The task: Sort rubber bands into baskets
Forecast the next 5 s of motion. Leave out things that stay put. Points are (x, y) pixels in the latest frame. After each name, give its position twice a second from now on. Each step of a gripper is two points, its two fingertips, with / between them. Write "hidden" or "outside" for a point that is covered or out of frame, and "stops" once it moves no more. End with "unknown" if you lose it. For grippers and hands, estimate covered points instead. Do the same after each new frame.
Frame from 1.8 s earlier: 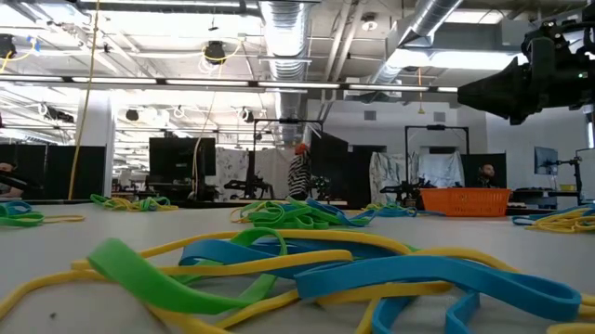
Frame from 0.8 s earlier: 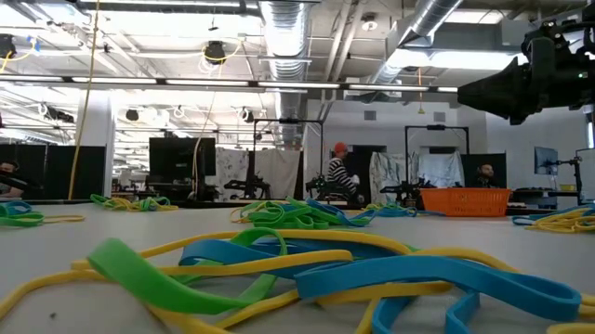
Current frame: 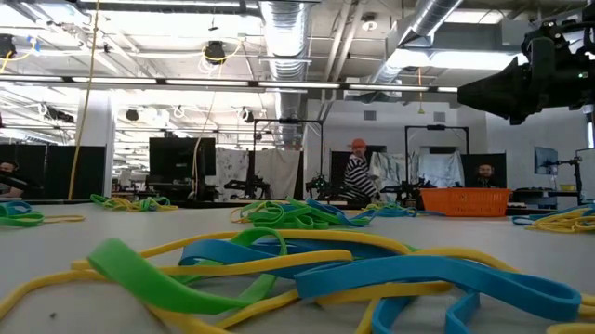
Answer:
robot's left gripper: outside outside outside outside outside (155, 42)/(157, 36) (172, 110)/(175, 113) (148, 160)/(151, 163) (130, 173)/(131, 175) (115, 187)/(115, 190) (123, 195)/(123, 200)

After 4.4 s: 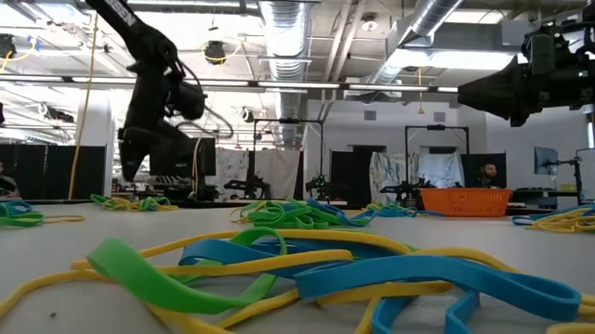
yellow rubber band: (122, 203) (122, 203) (122, 203) (124, 202) (135, 195) (152, 182) (168, 180) (168, 169) (175, 158) (179, 163) (172, 192)
green rubber band: (104, 201) (104, 201) (104, 201) (106, 201) (119, 197) (144, 191) (160, 200) stops
robot's left gripper: (125, 180)/(126, 182) (119, 195)/(119, 199) (126, 198)/(127, 201) (112, 207)/(112, 207) (135, 179)/(135, 179) (154, 160)/(154, 160) (178, 161)/(178, 161) (187, 135)/(187, 135) (171, 120)/(171, 120) (173, 128)/(173, 128) (172, 156)/(172, 156)
robot's right gripper: (457, 94)/(458, 102) (457, 95)/(458, 103) (457, 95)/(458, 103) (457, 95)/(458, 104) (457, 95)/(458, 104) (457, 96)/(458, 104) (458, 94)/(457, 103) (463, 90)/(458, 102) (457, 94)/(452, 105) (449, 95)/(444, 106) (447, 101)/(442, 112)

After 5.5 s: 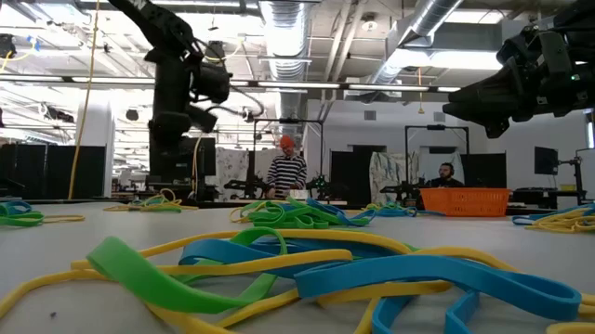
yellow rubber band: (169, 199) (169, 199) (169, 199) (167, 200) (131, 192) (94, 184) (68, 180) (82, 196) (96, 211) stops
robot's left gripper: (163, 175)/(163, 175) (151, 195)/(152, 196) (145, 209)/(147, 212) (152, 195)/(152, 195) (128, 146)/(128, 146) (79, 76)/(79, 76) (114, 63)/(114, 63) (145, 67)/(145, 67) (141, 74)/(141, 74) outside outside

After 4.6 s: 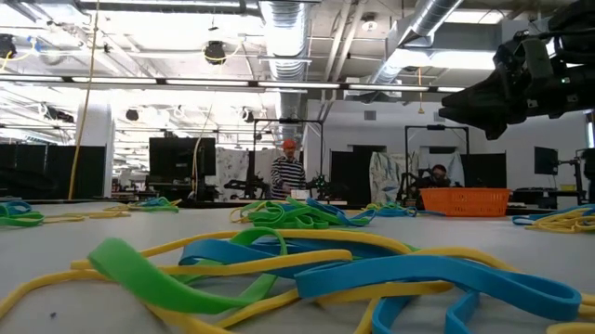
robot's right gripper: (440, 104)/(438, 114) (451, 92)/(444, 107) (471, 88)/(458, 105) (471, 88)/(459, 105) (471, 88)/(459, 105) (470, 89)/(458, 105) (470, 90)/(458, 106) stops

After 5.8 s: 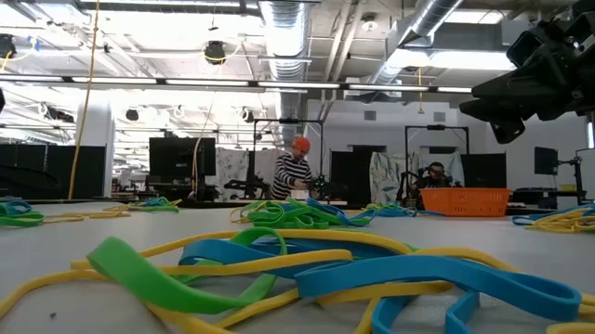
robot's left gripper: outside outside outside outside outside outside outside outside outside (62, 143)/(16, 142) (152, 184)/(144, 189)

